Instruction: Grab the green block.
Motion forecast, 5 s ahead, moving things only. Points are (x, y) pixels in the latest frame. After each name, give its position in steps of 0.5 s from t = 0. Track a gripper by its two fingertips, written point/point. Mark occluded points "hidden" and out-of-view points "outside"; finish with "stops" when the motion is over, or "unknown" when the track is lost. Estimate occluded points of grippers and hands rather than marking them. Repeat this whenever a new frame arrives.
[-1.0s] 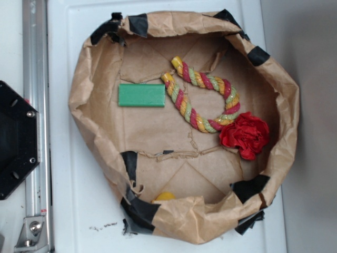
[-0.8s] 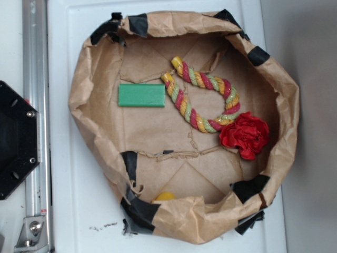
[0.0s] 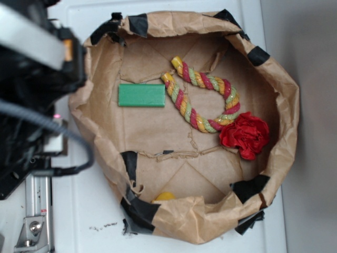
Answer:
robot gripper: (59, 141)/(59, 66) (114, 120)/(116, 64) (151, 116)/(155, 66) (152, 118)/(155, 69) (125, 128)/(130, 78) (132, 126)/(136, 79) (138, 124)/(142, 79) (139, 117)/(145, 80) (141, 114)/(150, 82) (164, 114)/(170, 93) (182, 126)/(189, 104)

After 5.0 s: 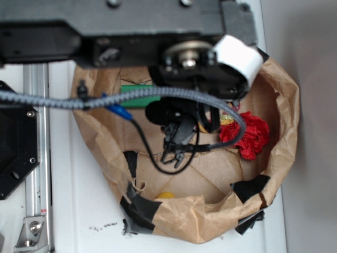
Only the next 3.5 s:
green block: (144, 96) (144, 96) (144, 96) (144, 96) (144, 96) (144, 96) (154, 95) (178, 97)
robot gripper: (182, 126)/(189, 104) (162, 120)/(169, 89) (141, 115)/(149, 73) (135, 114)/(143, 69) (139, 116)/(145, 74) (142, 115)/(148, 79) (152, 109)/(157, 82) (175, 114)/(180, 82)

